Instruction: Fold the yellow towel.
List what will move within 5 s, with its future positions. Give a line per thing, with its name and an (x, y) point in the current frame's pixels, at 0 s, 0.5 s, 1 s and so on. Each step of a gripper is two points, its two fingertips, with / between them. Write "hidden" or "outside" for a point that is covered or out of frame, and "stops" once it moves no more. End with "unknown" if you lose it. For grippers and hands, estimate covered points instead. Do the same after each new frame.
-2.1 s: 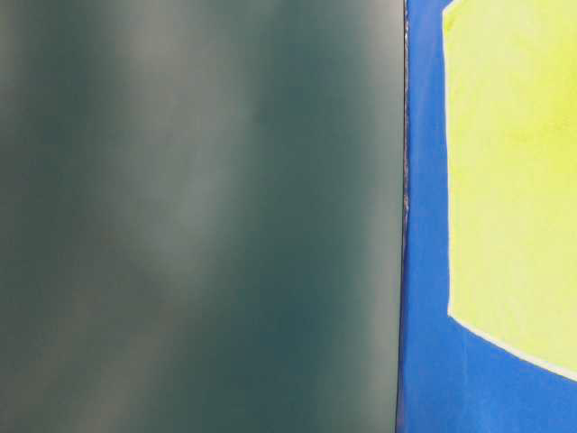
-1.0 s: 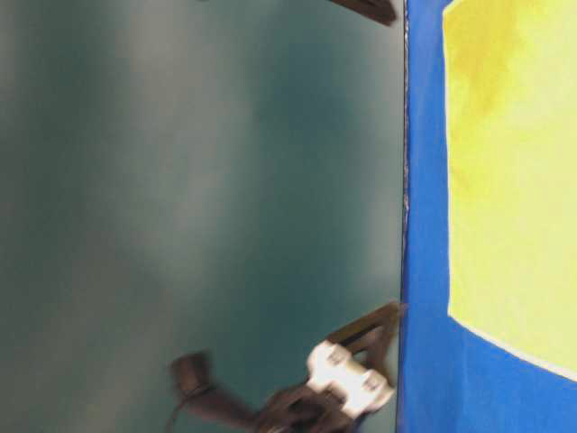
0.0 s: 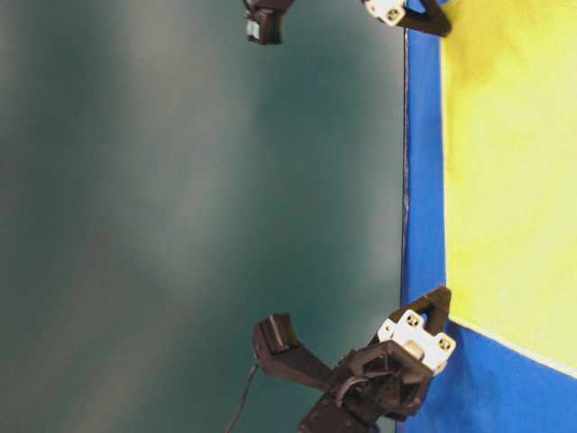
yellow towel: (517, 170) (508, 169) (500, 169) (515, 174) (530, 180) (543, 184) (543, 182) (544, 180) (543, 179) (542, 179) (465, 179)
left gripper: (444, 287)/(450, 290) (425, 292)/(431, 296) (407, 297)/(413, 302) (461, 315)/(471, 322) (515, 333)/(529, 341) (556, 347)/(572, 355) (542, 338)/(553, 346) (528, 329)/(535, 336) (523, 321)/(529, 329) (522, 322)/(528, 329) (400, 341)/(407, 349)
right gripper: (445, 35)/(450, 30) (427, 27)/(432, 22) (409, 19)/(415, 14) outside outside outside outside outside outside outside outside

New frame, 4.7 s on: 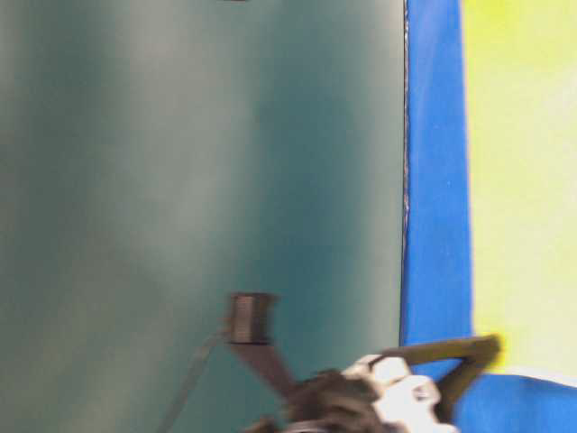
yellow towel: (529, 179) (428, 179) (404, 143) (429, 103) (450, 41) (477, 24) (510, 50) (510, 105) (512, 149) (517, 154) (517, 154)
left gripper: (494, 337)/(499, 343) (346, 344)/(353, 353) (325, 251)/(336, 260) (344, 111)/(358, 121) (357, 18)/(373, 22) (424, 3)/(439, 6) (519, 25)/(531, 32) (551, 107)/(557, 118) (561, 188)/(575, 203) (459, 269)/(512, 290) (286, 358)/(298, 389)
right gripper: outside outside (289, 41)/(296, 35) (287, 87)/(292, 81) outside outside (363, 127)/(369, 122) (381, 162)/(387, 157) (391, 185)/(398, 180) (358, 152)/(366, 145) (293, 68)/(303, 61)

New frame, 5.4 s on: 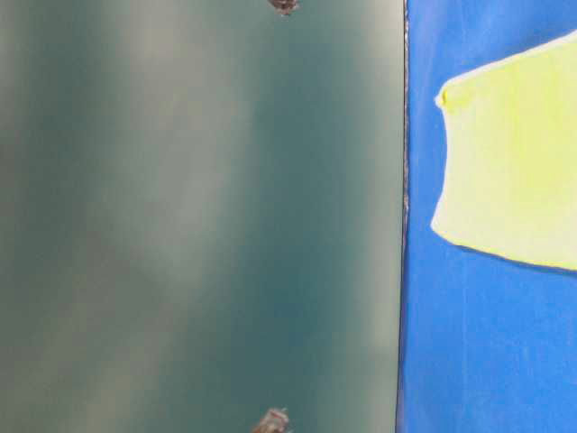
yellow towel: (517, 154) (517, 154) (517, 154) (517, 154) (517, 154) (504, 159) (495, 161) (488, 161) (523, 159) (539, 155) (542, 158)
left gripper: (275, 410)/(287, 418) (303, 329)/(315, 339) (374, 243)/(384, 249) (438, 212)/(446, 217) (454, 213)/(461, 219) (423, 213)/(430, 219) (405, 214)/(412, 221) (402, 226)/(409, 233) (506, 252)/(516, 260) (549, 258)/(565, 261) (542, 258)/(575, 262)
right gripper: (285, 14)/(296, 8) (312, 48)/(322, 42) (390, 98)/(397, 92) (445, 111)/(451, 105) (452, 108)/(458, 102) (426, 106)/(432, 100) (401, 108)/(407, 102) (380, 102)/(386, 95) (457, 83)/(464, 75) (518, 74)/(526, 65) (529, 69)/(548, 59)

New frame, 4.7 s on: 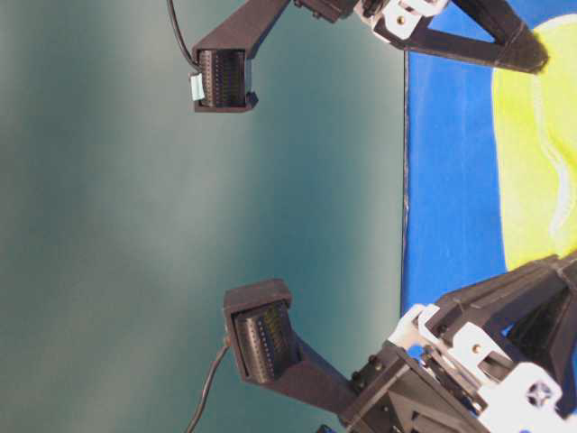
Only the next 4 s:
yellow towel: (543, 153) (541, 161) (541, 166) stops
left gripper: (557, 258)/(575, 259) (532, 258)/(573, 265) (404, 304)/(437, 336) outside outside outside outside outside outside
right gripper: (538, 72)/(547, 61) (522, 67)/(549, 57) (404, 27)/(421, 11) outside outside outside outside outside outside

